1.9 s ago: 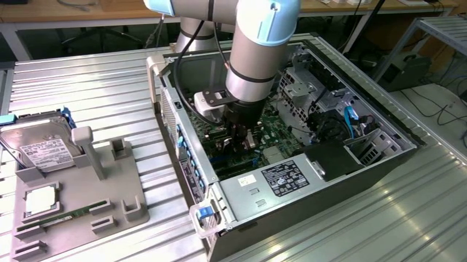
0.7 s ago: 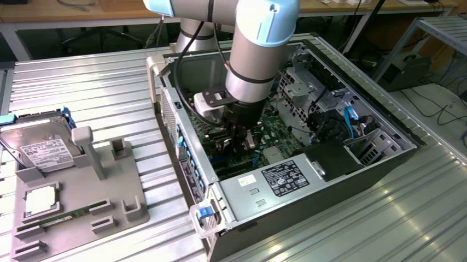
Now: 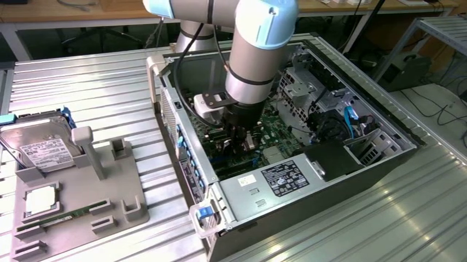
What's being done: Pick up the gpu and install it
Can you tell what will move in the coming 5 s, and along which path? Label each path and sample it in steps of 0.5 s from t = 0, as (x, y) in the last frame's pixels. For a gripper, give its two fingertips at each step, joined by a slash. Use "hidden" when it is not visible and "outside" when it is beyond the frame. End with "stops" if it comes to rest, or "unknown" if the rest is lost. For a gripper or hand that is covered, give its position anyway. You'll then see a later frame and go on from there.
gripper: (229, 148)/(232, 155) (229, 148)/(232, 155) (229, 148)/(232, 155) (228, 145)/(233, 154) (229, 143)/(234, 152) (230, 140)/(235, 149) (231, 136)/(236, 146) (232, 134)/(237, 143) (232, 134)/(237, 143) (232, 134)/(237, 143) (234, 137)/(235, 139)

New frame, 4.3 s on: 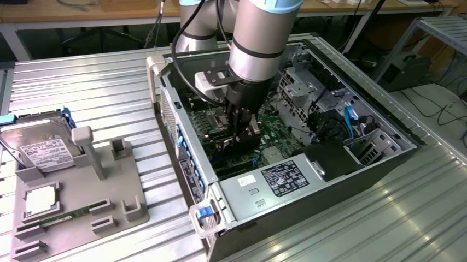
gripper: (232, 134)/(237, 143) (232, 135)/(236, 142) (234, 138)/(234, 138) (233, 139)/(233, 139) (233, 136)/(233, 136) (232, 136)/(232, 136) (232, 136)/(232, 136) (232, 136)/(232, 136) (232, 136)/(232, 136) (231, 136)/(231, 136) (226, 137)/(226, 137)

